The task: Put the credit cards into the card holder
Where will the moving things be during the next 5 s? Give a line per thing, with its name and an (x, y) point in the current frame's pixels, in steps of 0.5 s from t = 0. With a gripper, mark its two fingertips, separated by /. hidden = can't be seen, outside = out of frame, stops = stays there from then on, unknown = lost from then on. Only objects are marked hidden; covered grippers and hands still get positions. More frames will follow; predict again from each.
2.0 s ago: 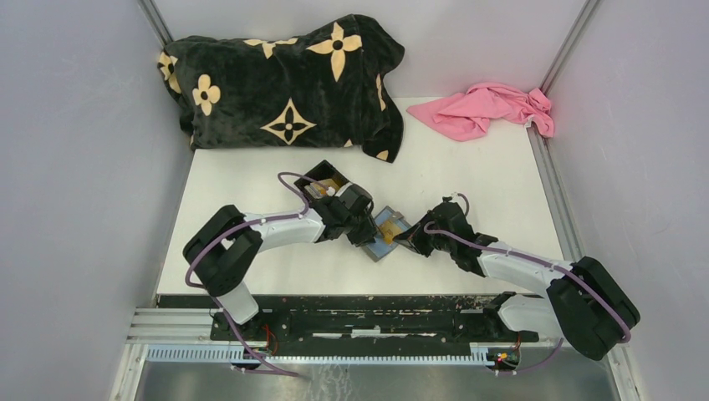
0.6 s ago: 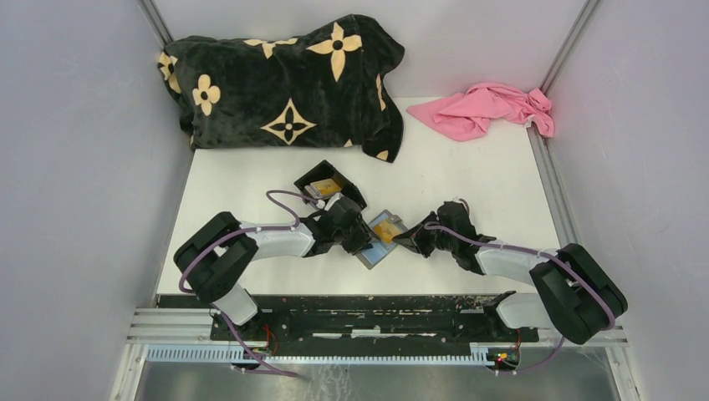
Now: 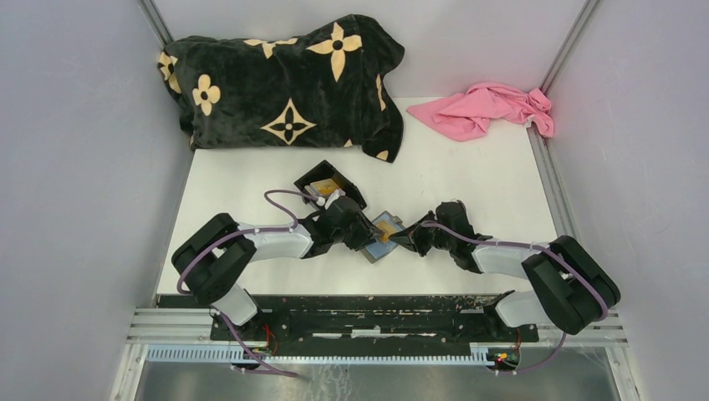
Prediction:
robot's left gripper: (375, 238)/(382, 233) (375, 237)/(381, 231) (375, 235)/(380, 230) (377, 231)/(377, 231) (371, 229)/(371, 229) (370, 229)/(370, 229) (371, 227)/(371, 227) (372, 228)/(372, 228) (370, 231)/(370, 231) (365, 235)/(367, 234) (362, 246)/(364, 245)
robot's right gripper: (390, 237)/(390, 237) (389, 237)/(389, 237) (387, 240)/(387, 240) (387, 244)/(387, 244) (386, 246)/(389, 252) (392, 242)/(399, 248) (388, 236)/(395, 242) (379, 227)/(384, 233) (379, 229)/(379, 229) (378, 229)/(378, 229) (384, 226)/(384, 226)

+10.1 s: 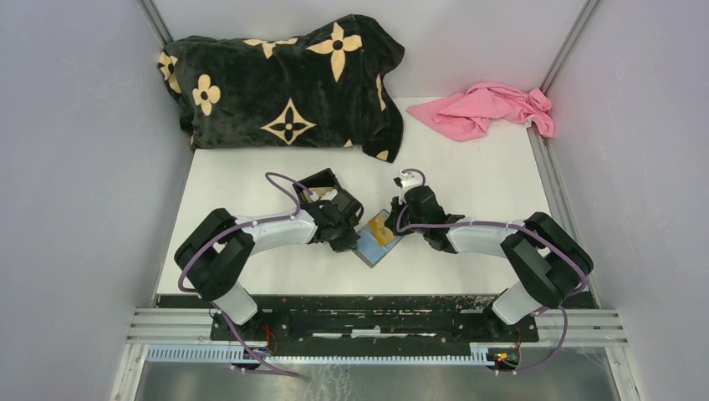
grey and blue card holder: (378, 238) (378, 238) (378, 238) (377, 238) (370, 239) (364, 240) (366, 241) (369, 243) (372, 245) stops
gold credit card: (381, 230) (381, 232) (381, 235) (380, 237) (373, 239) (369, 241) (368, 242) (368, 244) stops
robot's left gripper: (352, 247)/(352, 247) (352, 247)/(352, 247) (352, 247)/(352, 247) (353, 246)/(353, 246) (342, 238)/(344, 237) (326, 244)/(329, 243) (334, 256)/(335, 256) (338, 256)/(339, 255) stops
robot's right gripper: (388, 222)/(388, 222) (387, 224)/(387, 224) (386, 230)/(386, 230) (386, 233)/(386, 233) (378, 238)/(378, 238) (375, 239)/(375, 239) (374, 238)/(374, 238) (374, 239)/(374, 239) (374, 241)/(374, 241) (372, 243)/(372, 243) (366, 244)/(368, 243)

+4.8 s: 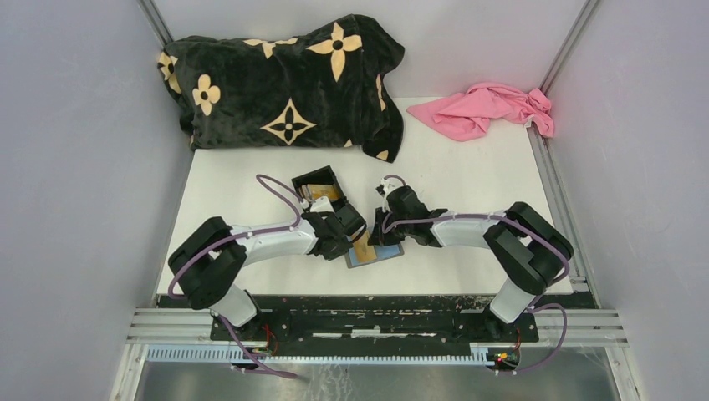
robot's left gripper: (339, 252)/(340, 252) (339, 252)/(340, 252) (343, 249)/(344, 248) (344, 248)/(345, 248) (346, 247)/(346, 247) (342, 252)/(342, 251) (333, 250)/(334, 249) (333, 215)/(335, 214) (288, 213)/(289, 212) (289, 217)/(290, 216) (294, 218)/(295, 217)
robot's right gripper: (370, 243)/(370, 243) (362, 244)/(369, 243) (364, 247)/(373, 245) (370, 246)/(373, 245) (371, 246)/(378, 245) (376, 243)/(385, 240) (379, 241)/(388, 238) (368, 218)/(378, 214) (332, 186)/(343, 181) (314, 188)/(328, 182) (313, 195)/(330, 187)

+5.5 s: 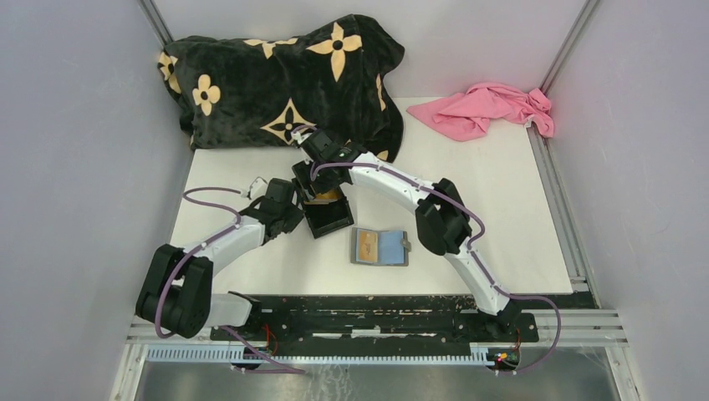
robot's right gripper: (309, 196)/(325, 187) (310, 195)/(326, 186) (312, 195)/(324, 189) (312, 195)/(322, 190) (311, 196)/(321, 191) (311, 196)/(319, 192) (311, 196)/(318, 193) (311, 196)/(316, 193) (311, 196)/(314, 194) (313, 198)/(314, 197) (311, 198)/(322, 192)

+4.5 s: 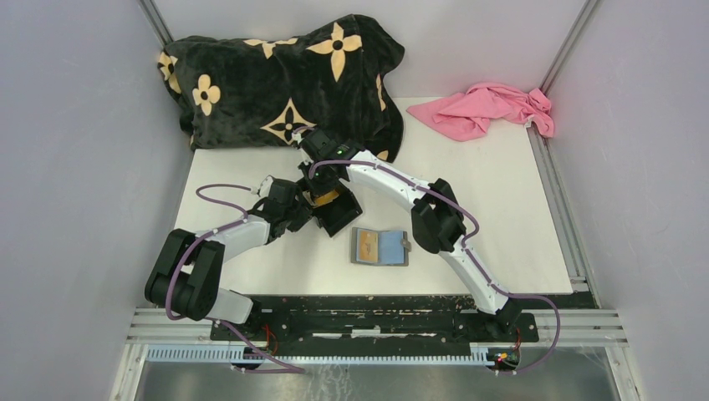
black open box: (329, 203) (329, 203) (329, 203) (329, 203) (328, 203) (328, 203) (328, 202) (328, 201) (330, 198) (334, 193) (337, 188)
stack of gold cards: (323, 196) (325, 196) (325, 196) (325, 196) (323, 196) (322, 196) (320, 197) (319, 198) (333, 203) (344, 201) (350, 195)
robot's left gripper: (310, 215)/(310, 215) (310, 215)/(310, 214) (310, 215)/(310, 214) (310, 215)/(310, 214) (309, 214)/(309, 214) (310, 214)/(310, 214) (310, 214)/(310, 214) (309, 215)/(309, 215) (300, 209)/(300, 209) (295, 198)/(295, 198) (294, 186)/(295, 186)
robot's right gripper: (313, 198)/(314, 198) (311, 198)/(322, 192) (313, 199)/(326, 192) (313, 202)/(327, 195) (312, 200)/(321, 194) (307, 199)/(313, 196) (308, 200)/(321, 193) (322, 205)/(337, 200) (324, 194)/(339, 193) (328, 190)/(344, 190) (339, 185)/(355, 187)

